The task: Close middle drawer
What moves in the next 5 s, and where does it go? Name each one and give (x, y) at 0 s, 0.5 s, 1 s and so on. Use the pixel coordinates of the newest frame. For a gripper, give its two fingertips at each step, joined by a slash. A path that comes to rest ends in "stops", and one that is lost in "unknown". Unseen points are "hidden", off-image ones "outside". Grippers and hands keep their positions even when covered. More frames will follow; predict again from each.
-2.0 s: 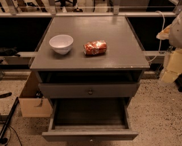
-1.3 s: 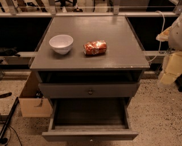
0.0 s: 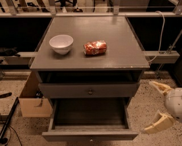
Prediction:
robot gripper: (150, 83)/(141, 131) (147, 86)/(136, 133) (143, 93)/(129, 137) (137, 103)/(122, 142) (137, 107)/(122, 142) (140, 109)/(127, 139) (136, 115)/(130, 132) (127, 123)/(126, 129) (121, 128)/(121, 131) (120, 132)/(120, 135) (118, 133)/(118, 135)

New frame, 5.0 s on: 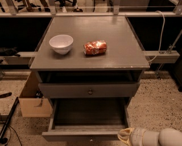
robot gripper: (118, 133)/(118, 135) (116, 134)/(116, 137) (115, 138)/(114, 140) (114, 141)/(114, 143) outside outside (110, 144)/(110, 145) (109, 140)/(109, 143) (109, 138)/(109, 141) (109, 138)/(109, 141) (108, 134)/(109, 140)

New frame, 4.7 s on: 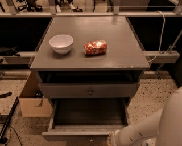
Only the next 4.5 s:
gray wooden drawer with metal knob: (90, 119) (90, 116) (90, 112) (90, 109) (90, 109) (90, 108) (90, 108) (90, 107) (90, 103) (90, 99)
robot gripper: (108, 138)/(108, 141) (108, 133)/(109, 140) (109, 128)/(110, 138) (109, 124)/(110, 134) (109, 121)/(110, 125) (108, 120)/(108, 125) (106, 120)/(107, 124) (105, 119)/(106, 124) (104, 115)/(105, 131) (104, 111)/(103, 138)

